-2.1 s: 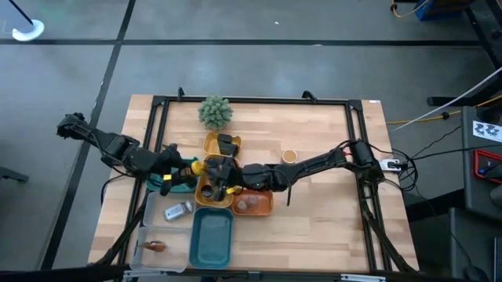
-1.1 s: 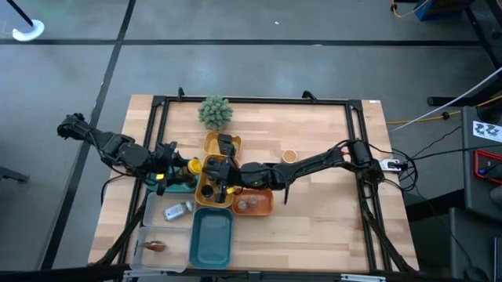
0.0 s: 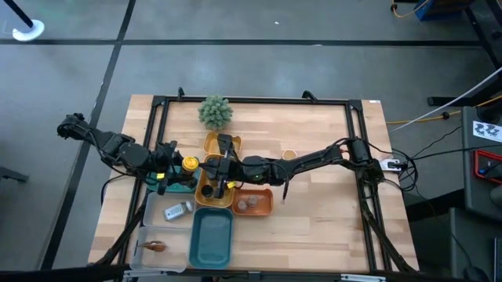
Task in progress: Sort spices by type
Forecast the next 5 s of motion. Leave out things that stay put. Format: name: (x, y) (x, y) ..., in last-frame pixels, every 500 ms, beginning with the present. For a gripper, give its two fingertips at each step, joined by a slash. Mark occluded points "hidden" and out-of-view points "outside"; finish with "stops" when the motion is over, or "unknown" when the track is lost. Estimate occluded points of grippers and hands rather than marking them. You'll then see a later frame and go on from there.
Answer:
yellow-lidded spice jar: (188, 167) (187, 165) (182, 158) (179, 156) (178, 152) (181, 148) (186, 147) (190, 149) (192, 150) (192, 152) (191, 156)
robot's left gripper: (196, 167)/(195, 177) (196, 166)/(194, 176) (187, 155)/(187, 165) (180, 159)/(182, 167) (178, 152)/(182, 159) (182, 148)/(188, 154) (186, 144)/(194, 150) (191, 147)/(199, 152) (192, 149)/(200, 154) (194, 151)/(202, 155) (193, 154)/(202, 159)

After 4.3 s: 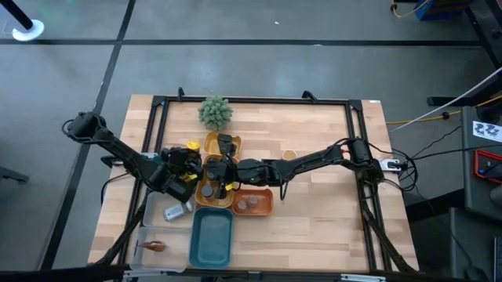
yellow-lidded spice jar: (192, 150) (192, 155) (191, 159) (191, 163) (190, 166) stops
robot's left gripper: (193, 150)/(201, 154) (194, 154)/(202, 158) (193, 154)/(202, 160) (191, 158)/(200, 164) (191, 159)/(199, 167) (191, 162)/(198, 171) (191, 162)/(198, 171) (191, 161)/(198, 171) (190, 160)/(197, 169) (187, 154)/(193, 165) (182, 144)/(186, 157)
robot's right gripper: (203, 165)/(203, 164) (203, 165)/(203, 164) (203, 165)/(203, 164) (203, 165)/(203, 164) (203, 165)/(203, 164) (203, 165)/(203, 164) (203, 165)/(203, 165) (203, 165)/(203, 165) (203, 165)/(203, 165) (216, 160)/(216, 159) (216, 160)/(217, 157)

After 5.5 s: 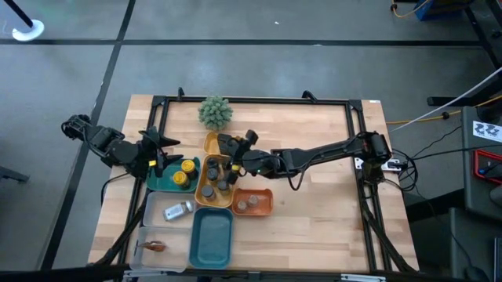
spice jar with tan lid: hidden hidden (289, 160) (289, 160) (289, 160) (288, 160) (287, 160) (274, 164) (259, 167) (241, 171) (233, 192)
robot's right gripper: (218, 154)/(224, 144) (232, 156)/(243, 140) (280, 159)/(295, 147) (278, 153)/(294, 145) (281, 162)/(296, 154) (281, 164)/(296, 155) (282, 166)/(296, 158) (272, 166)/(284, 161) (260, 167)/(271, 162) (243, 172)/(252, 167) (237, 195)/(245, 185)

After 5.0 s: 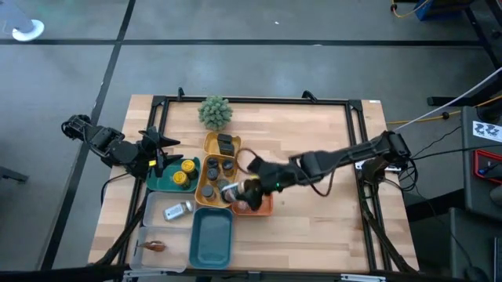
spice jar with tan lid: (233, 192) (225, 224) stops
robot's left gripper: (181, 143)/(184, 155) (181, 143)/(184, 155) (182, 145)/(185, 157) (199, 168)/(197, 183) (212, 201)/(208, 216) (216, 216)/(212, 231) (216, 220)/(213, 234) (216, 220)/(213, 235) (214, 224)/(210, 239) stops
robot's right gripper: (237, 195)/(245, 185) (229, 229)/(234, 214) stops

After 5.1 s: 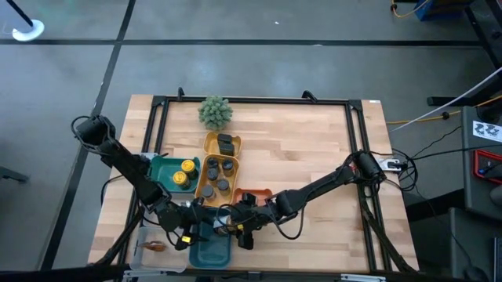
robot's left gripper: (213, 225)/(209, 240) (213, 225)/(209, 240) (213, 226)/(208, 241) (216, 223)/(212, 238) (217, 226)/(213, 240) (210, 220)/(205, 235) (196, 198)/(188, 214) (186, 163)/(182, 179) (186, 149)/(186, 163) (195, 152)/(196, 165) (195, 172)/(190, 187)

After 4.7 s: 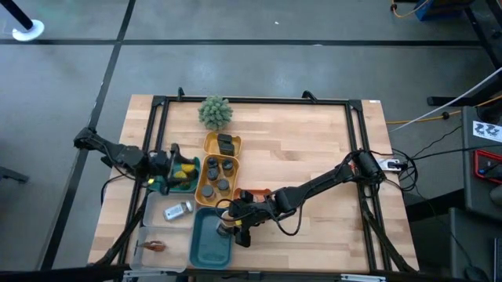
robot's left gripper: (196, 164)/(193, 178) (196, 166)/(192, 181) (198, 149)/(199, 163) stops
robot's right gripper: (225, 230)/(228, 214) (225, 230)/(228, 214) (225, 230)/(228, 214) (225, 230)/(228, 214) (225, 230)/(228, 214) (225, 227)/(228, 212) (224, 224)/(228, 209) (223, 226)/(228, 206) (220, 224)/(223, 203) (219, 212)/(217, 192) (225, 192)/(225, 172)

